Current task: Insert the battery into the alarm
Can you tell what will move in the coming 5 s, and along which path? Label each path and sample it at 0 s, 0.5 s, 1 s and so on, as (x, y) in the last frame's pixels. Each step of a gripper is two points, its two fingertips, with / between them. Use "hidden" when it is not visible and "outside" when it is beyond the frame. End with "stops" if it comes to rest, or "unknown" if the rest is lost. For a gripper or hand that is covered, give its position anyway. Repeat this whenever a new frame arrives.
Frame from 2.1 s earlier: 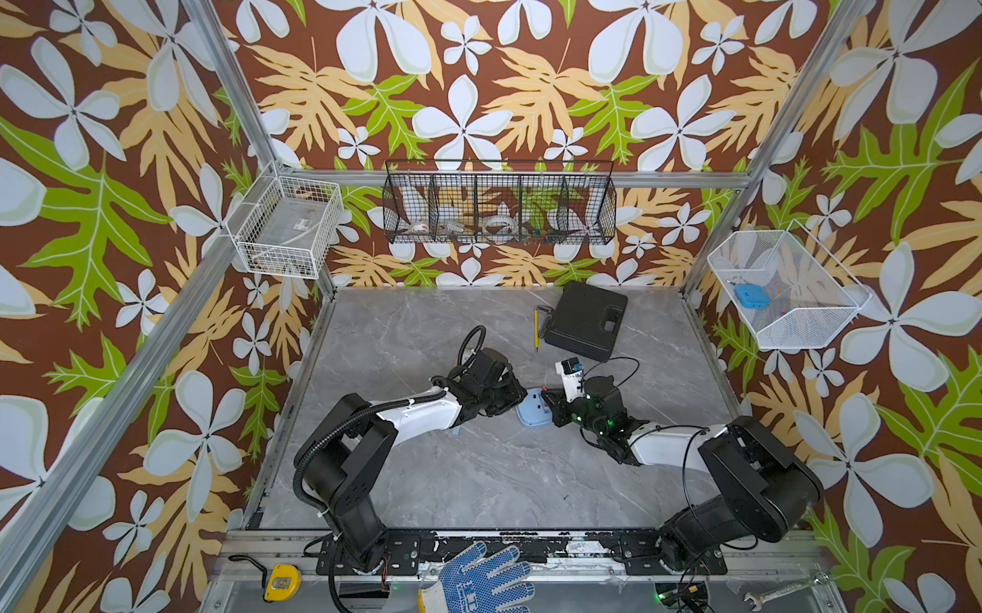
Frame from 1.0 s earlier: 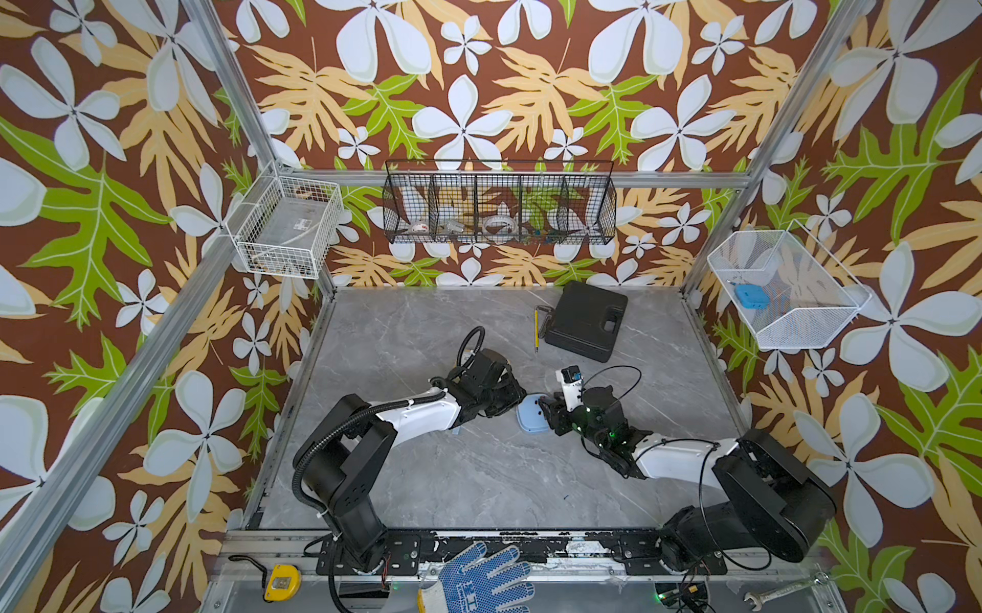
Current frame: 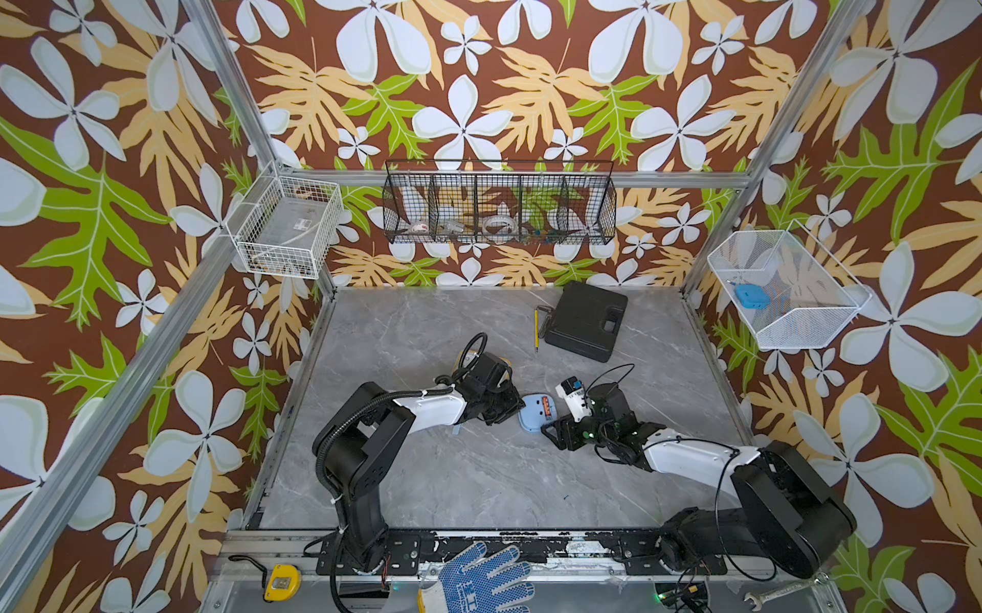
robot's right gripper: (542, 429)/(559, 421) (532, 430)/(546, 423) (535, 408)/(549, 400) (536, 390)/(552, 384) (540, 407)/(555, 403) (546, 397)/(558, 393) (550, 406)/(559, 404) (546, 411)/(550, 409) (536, 419)/(537, 419) (537, 407)/(544, 405) (546, 418)/(548, 417)

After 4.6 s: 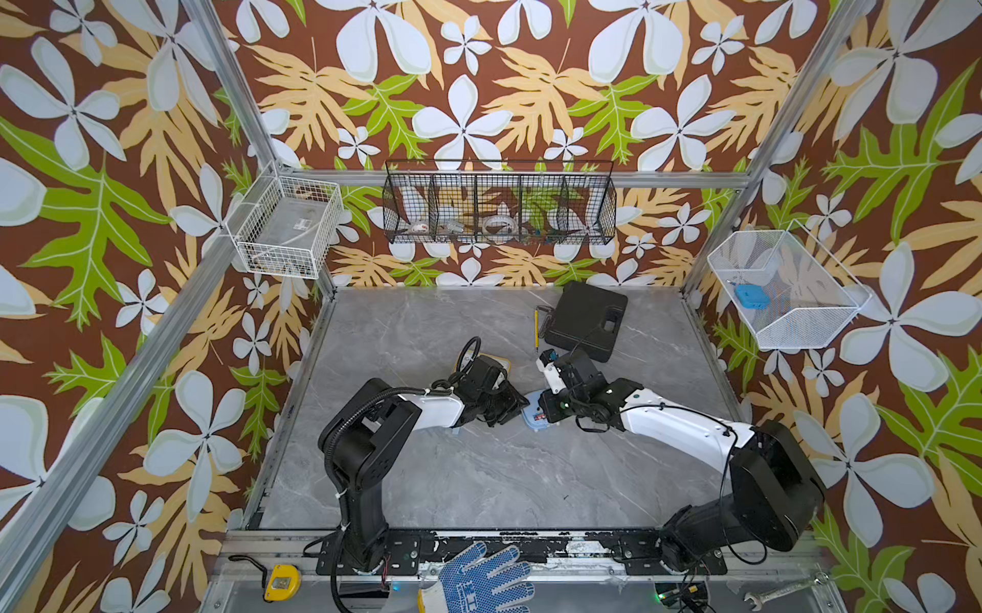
light blue battery cover: (457, 425) (457, 425) (457, 425) (457, 425) (459, 425) (462, 428) (468, 431) (477, 438) (481, 438) stops
robot's left gripper: (520, 412)/(528, 404) (520, 412)/(528, 404) (517, 397)/(527, 389) (493, 384)/(505, 377) (440, 416)/(454, 409) (453, 419)/(466, 413) (465, 431)/(477, 423) (473, 438)/(485, 430) (483, 444)/(495, 435) (446, 420)/(457, 409) (445, 421)/(456, 410)
robot's right gripper: (539, 403)/(544, 401) (545, 417)/(547, 416) (550, 408)/(554, 406) (543, 400)/(549, 396) (506, 409)/(514, 402) (505, 415)/(514, 409) (507, 415)/(516, 410) (507, 418)/(516, 413) (512, 424)/(520, 420) (491, 434)/(497, 429) (490, 438)/(497, 432)

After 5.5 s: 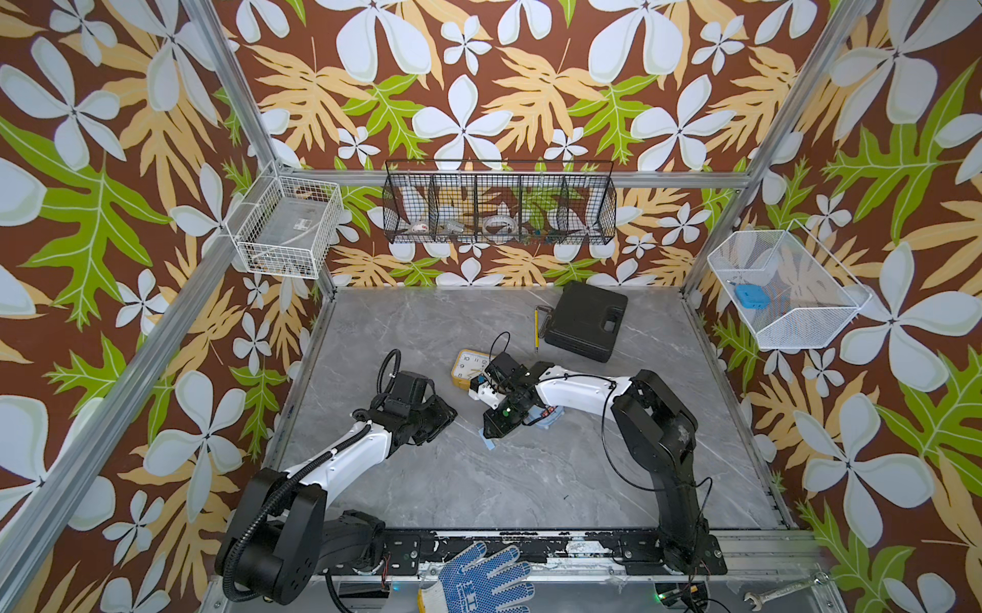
light blue alarm clock: (542, 406) (542, 406) (542, 406) (542, 406) (542, 406) (542, 406) (539, 415) (537, 423) (541, 426) (554, 435) (558, 435)
small red battery: (548, 411) (548, 411) (548, 411) (548, 411) (548, 411) (548, 411) (547, 418) (545, 425) (549, 429) (565, 435) (568, 435)
light blue battery cover: (486, 438) (486, 438) (508, 425) (534, 409) (558, 406) (578, 421) (585, 428) (580, 430) (573, 428) (578, 420) (580, 431)
robot's left gripper: (445, 423)/(456, 413) (444, 426)/(455, 416) (444, 427)/(455, 416) (454, 395)/(467, 386) (531, 350)/(549, 350) (552, 372)/(567, 377) (542, 393)/(555, 397) (519, 399)/(533, 399) (510, 413)/(524, 413) (520, 432)/(533, 432) (525, 444)/(539, 443)
robot's right gripper: (485, 436)/(491, 432) (487, 439)/(491, 435) (489, 440)/(489, 439) (505, 417)/(505, 417) (579, 408)/(580, 408) (591, 429)/(591, 429) (590, 430)/(590, 430) (582, 434)/(583, 434) (578, 430)/(579, 430) (583, 422)/(583, 422) (584, 432)/(585, 432)

